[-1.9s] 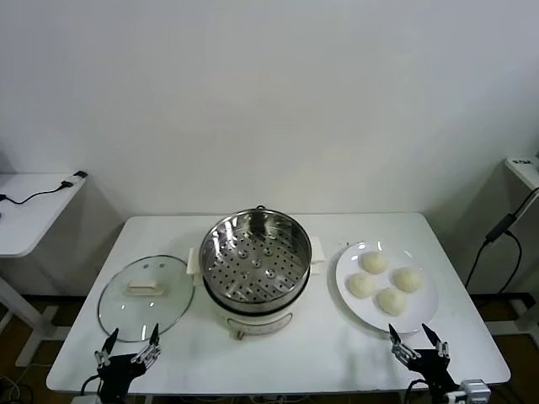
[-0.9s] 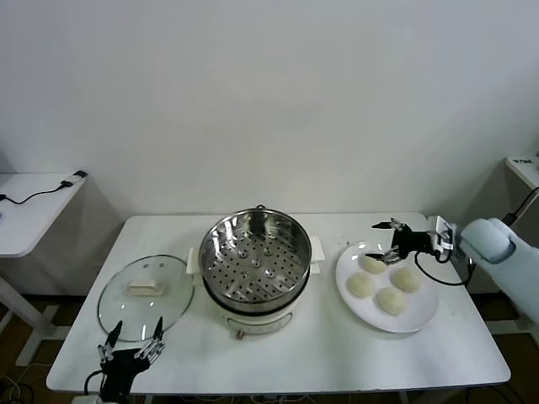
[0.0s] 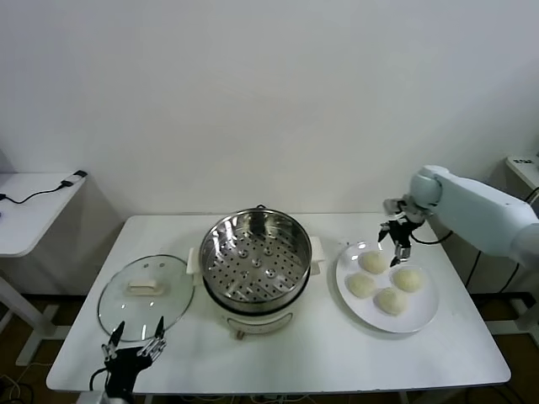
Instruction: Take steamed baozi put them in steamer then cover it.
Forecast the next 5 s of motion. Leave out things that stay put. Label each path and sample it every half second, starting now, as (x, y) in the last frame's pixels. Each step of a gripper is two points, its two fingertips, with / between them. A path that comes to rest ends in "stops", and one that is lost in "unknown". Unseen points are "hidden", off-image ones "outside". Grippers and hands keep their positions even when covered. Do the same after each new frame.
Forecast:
white baozi: (374, 263) (374, 263) (372, 261) (358, 242) (328, 197) (284, 220) (255, 237) (251, 241) stops
robot's right gripper: (381, 245)/(390, 269) (373, 248)/(381, 272) (374, 250)/(380, 270) (370, 235)/(377, 254) (293, 190)/(313, 209) (249, 222)/(276, 229) (242, 236)/(267, 240) (242, 222)/(274, 229) (341, 209)/(367, 231) (373, 255)/(384, 283) (365, 266)/(370, 294)

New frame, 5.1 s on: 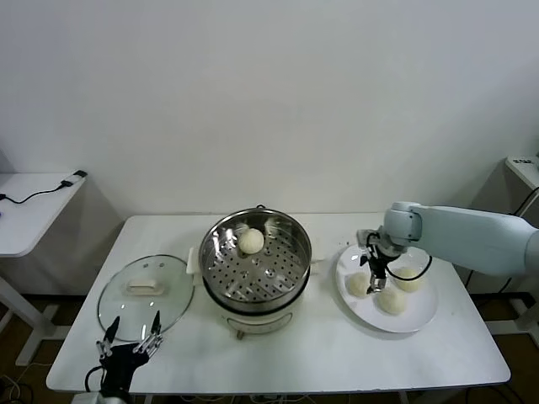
white baozi: (361, 285) (358, 284) (350, 255) (294, 215) (240, 244) (230, 254) (222, 263) stops
white baozi: (392, 300) (392, 300) (392, 300) (392, 300) (392, 300) (392, 300) (392, 300) (392, 300) (392, 300) (385, 292) (350, 252)
robot's right gripper: (364, 268)/(369, 295) (362, 273)/(364, 293) (355, 226)/(359, 245) (273, 207)/(277, 229) (235, 240)/(239, 261) (226, 244)/(231, 272) (300, 217)/(312, 246) (393, 258)/(406, 287) (396, 279)/(405, 309) (392, 288)/(398, 312) (378, 251)/(386, 273)

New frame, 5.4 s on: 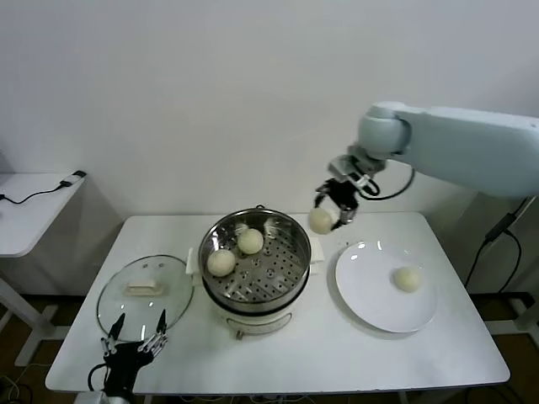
white baozi: (322, 221) (299, 244) (275, 267) (257, 286) stops
white baozi: (408, 279) (408, 279) (408, 279) (408, 279) (408, 279) (408, 279) (408, 279) (408, 278) (365, 248) (312, 224) (277, 248)
robot's right gripper: (298, 213)/(318, 233) (256, 262)/(285, 266) (245, 282)/(273, 283) (269, 238)/(303, 245) (377, 219)/(399, 243) (407, 251)/(420, 278) (408, 263)/(417, 289) (409, 267)/(415, 288) (383, 230)/(389, 252) (301, 212)/(307, 236) (280, 239)/(285, 262)

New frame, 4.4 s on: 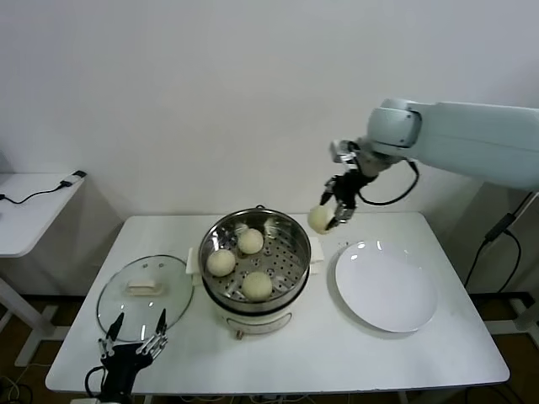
white baozi: (321, 219) (276, 246) (280, 258) stops
robot's left gripper: (123, 314)/(164, 309) (120, 315)/(161, 310) (121, 314)/(162, 309) (121, 312)/(162, 308) (123, 303)/(164, 302) (121, 287)/(162, 288) (110, 281)/(153, 283) (103, 282)/(140, 295) (115, 285)/(135, 302) (124, 279)/(136, 296) (128, 266)/(139, 283)
robot's right gripper: (316, 208)/(322, 232) (279, 235)/(285, 259) (283, 245)/(288, 268) (277, 229)/(283, 258) (295, 150)/(281, 177) (370, 164)/(344, 181) (410, 244)/(381, 252) (417, 304)/(387, 307) (420, 309)/(388, 310) (422, 308)/(390, 308) (430, 313)/(397, 312)

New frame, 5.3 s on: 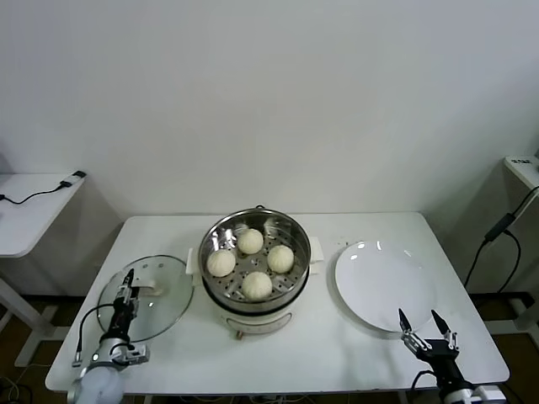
glass lid with white handle: (146, 298) (141, 300) (124, 283) (127, 248) (204, 246) (248, 251) (256, 255) stops
robot's left gripper: (131, 269)/(137, 280) (134, 277)/(135, 278) (112, 260)/(114, 262) (108, 222)/(110, 224) (187, 215)/(188, 217) (240, 220)/(241, 223) (249, 226)/(250, 228) (247, 226)/(247, 228) (247, 227)/(248, 230) (242, 223)/(247, 239) (222, 220)/(246, 243)
robot's right gripper: (429, 314)/(397, 312) (429, 314)/(396, 312) (429, 312)/(396, 311) (434, 317)/(399, 315) (439, 316)/(403, 316) (445, 320)/(409, 319) (450, 322)/(413, 320) (450, 326)/(413, 323) (449, 326)/(412, 324) (443, 323)/(406, 322) (433, 316)/(398, 316)

